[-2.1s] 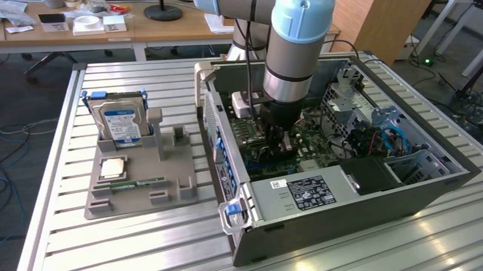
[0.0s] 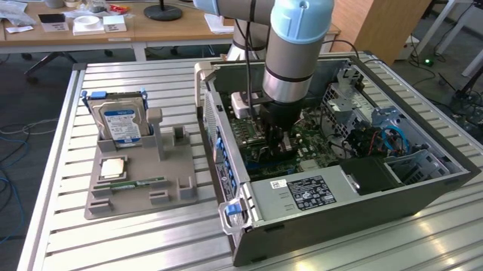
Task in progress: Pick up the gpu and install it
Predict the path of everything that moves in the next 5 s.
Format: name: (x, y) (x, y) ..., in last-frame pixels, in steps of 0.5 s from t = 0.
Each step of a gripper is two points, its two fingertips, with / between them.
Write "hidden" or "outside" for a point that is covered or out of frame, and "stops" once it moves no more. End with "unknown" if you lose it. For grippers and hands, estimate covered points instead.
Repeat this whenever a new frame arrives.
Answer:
gripper: (268, 153)/(271, 159) (268, 153)/(270, 159) (267, 153)/(270, 159) (267, 153)/(270, 159) (267, 151)/(270, 160) (266, 148)/(272, 163) (266, 146)/(272, 161) (267, 142)/(273, 157) (268, 138)/(274, 153) (269, 134)/(276, 149) (270, 129)/(277, 144)

